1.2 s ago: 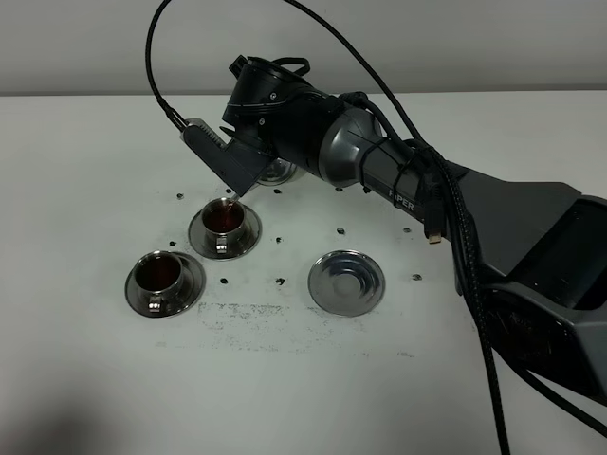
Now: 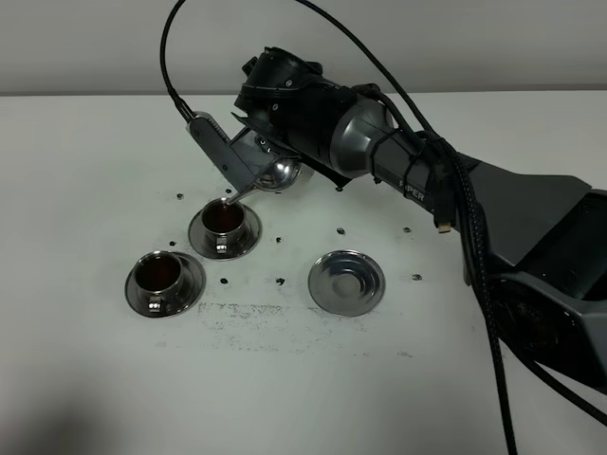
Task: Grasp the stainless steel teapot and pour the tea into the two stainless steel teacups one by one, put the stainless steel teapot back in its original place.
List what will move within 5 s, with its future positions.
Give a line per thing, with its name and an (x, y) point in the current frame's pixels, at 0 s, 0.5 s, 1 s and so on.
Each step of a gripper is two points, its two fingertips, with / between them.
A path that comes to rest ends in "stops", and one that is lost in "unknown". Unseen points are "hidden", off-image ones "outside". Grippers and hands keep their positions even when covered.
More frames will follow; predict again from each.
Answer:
stainless steel teapot: (271, 158) (265, 149) (277, 207) (268, 245) (285, 247) (317, 242) (348, 238) (355, 243) (351, 254) (349, 259) (347, 265)
black robot gripper: (307, 149)/(305, 137) (318, 154)/(318, 141) (316, 236)/(324, 226) (296, 284)/(308, 275) (312, 286)/(324, 277) (345, 282)/(356, 273) (377, 277)/(388, 269) (383, 282)/(394, 274) (376, 291)/(388, 283) (374, 296)/(386, 287) (371, 299)/(384, 290)

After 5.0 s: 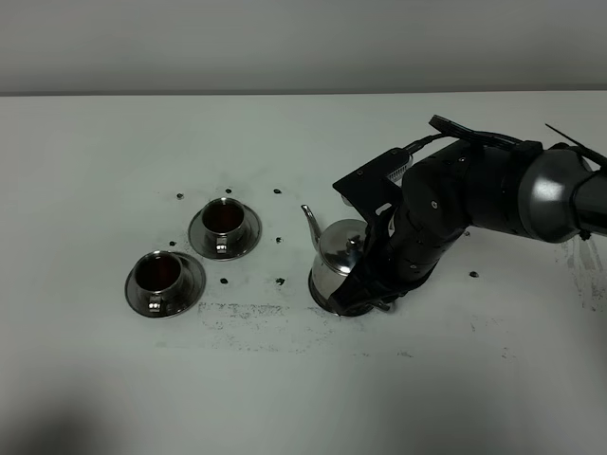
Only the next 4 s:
black robot gripper: (372, 300)/(384, 291) (365, 280)/(389, 273) (440, 242)/(481, 238) outside outside outside outside outside outside

